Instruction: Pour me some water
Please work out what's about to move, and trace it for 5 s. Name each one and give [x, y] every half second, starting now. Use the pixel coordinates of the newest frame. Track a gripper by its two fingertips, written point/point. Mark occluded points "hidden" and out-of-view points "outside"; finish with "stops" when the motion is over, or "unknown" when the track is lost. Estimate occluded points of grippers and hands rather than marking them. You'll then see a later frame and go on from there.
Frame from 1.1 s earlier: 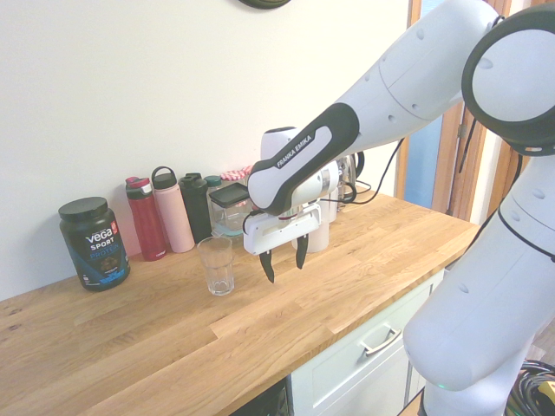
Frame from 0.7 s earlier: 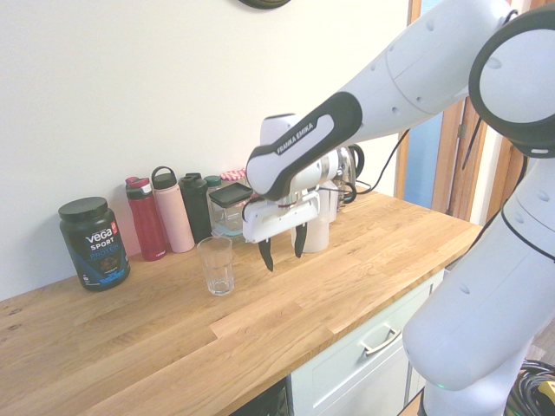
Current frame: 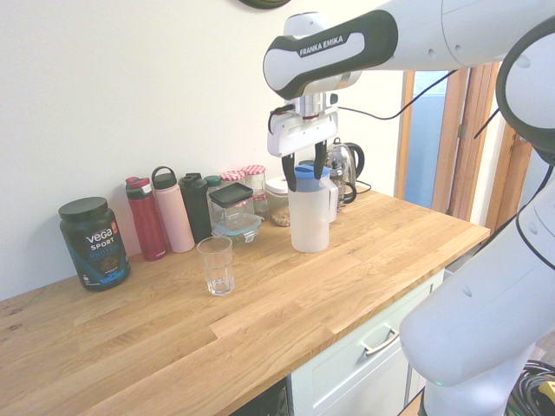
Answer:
translucent pitcher with blue lid: [310, 208] [310, 208] [310, 208] [310, 208] [308, 210] [306, 211] [308, 194] [285, 188] [271, 195] [270, 206] [269, 217]
white gripper with black fingers: [293, 192]/[317, 179] [322, 181]/[346, 171] [319, 196]/[341, 186] [317, 202]/[337, 190] [319, 202]/[333, 194] [322, 203]/[330, 198] [320, 180]/[327, 176] [299, 172]/[306, 168] [285, 176]/[291, 172] [280, 184]/[284, 179] [274, 192]/[278, 187]

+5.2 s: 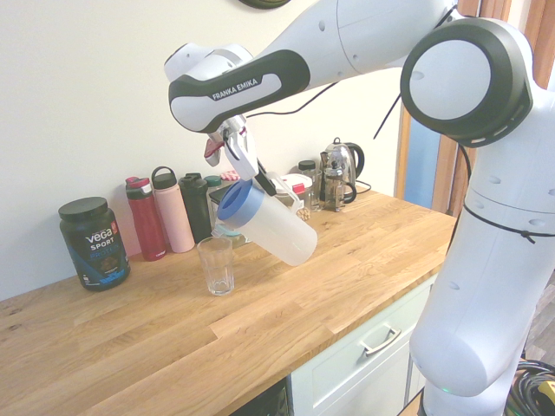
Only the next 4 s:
translucent pitcher with blue lid: [268, 221] [267, 227] [272, 226] [274, 227] [277, 218] [290, 211] [306, 207] [312, 205] [315, 205]
white gripper with black fingers: [272, 195]/[276, 191] [268, 201]/[272, 197] [272, 200]/[275, 196] [275, 201]/[278, 196] [283, 192]/[286, 188] [300, 189]/[304, 185] [319, 189]/[326, 185] [326, 191]/[333, 187] [328, 194]/[337, 190]

